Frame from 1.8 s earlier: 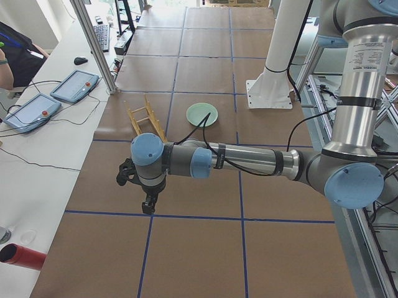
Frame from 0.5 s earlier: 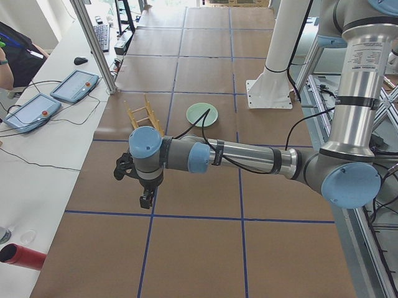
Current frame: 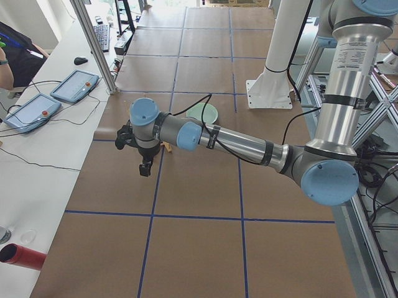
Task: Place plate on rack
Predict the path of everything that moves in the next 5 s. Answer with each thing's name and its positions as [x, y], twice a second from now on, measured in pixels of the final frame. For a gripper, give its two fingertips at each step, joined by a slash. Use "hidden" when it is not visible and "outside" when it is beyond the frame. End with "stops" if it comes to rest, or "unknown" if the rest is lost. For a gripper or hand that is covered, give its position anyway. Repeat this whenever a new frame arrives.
light green plate: [202, 115] [202, 115] [202, 115] [202, 115] [202, 115] [202, 115] [203, 115] [201, 111] [198, 106] [195, 100] [177, 74]
robot's left gripper: [148, 171]/[155, 152] [158, 126]/[163, 111] [178, 105]/[176, 93] [189, 105]/[185, 96] [198, 109]/[193, 102] [198, 108]/[196, 105] [198, 107]/[197, 106] [198, 108]/[197, 107] [198, 107]/[197, 107] [191, 89]/[191, 89] [174, 52]/[174, 52]

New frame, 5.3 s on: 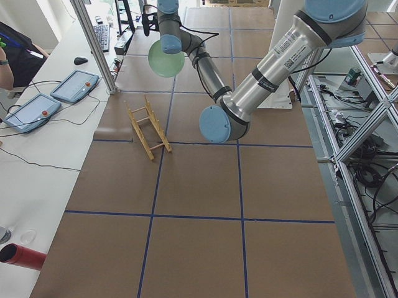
light green plate: [166, 58] [145, 66] [124, 73] [121, 78] [123, 82] [126, 88] [130, 94] [133, 99] [135, 100] stops
robot's left gripper: [161, 37]/[161, 37] [137, 40]/[137, 39] [122, 51]/[122, 50] [123, 57]/[123, 57] [123, 65]/[123, 65] [126, 72]/[126, 71] [129, 77]/[129, 77] [132, 82]/[132, 81] [133, 86]/[132, 79] [136, 97]/[133, 79] [140, 124]/[142, 108]

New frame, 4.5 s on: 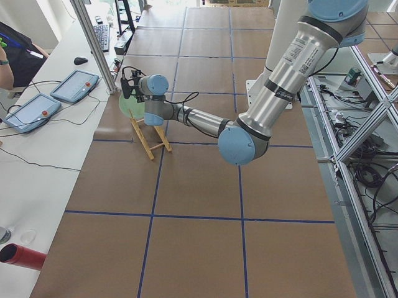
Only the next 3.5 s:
robot's left gripper: [136, 96]/[133, 79] [140, 123]/[141, 107] [134, 160]/[142, 144] [149, 198]/[155, 177] [160, 208]/[164, 186] [159, 215]/[164, 192] [157, 219]/[162, 196] [158, 220]/[163, 197]

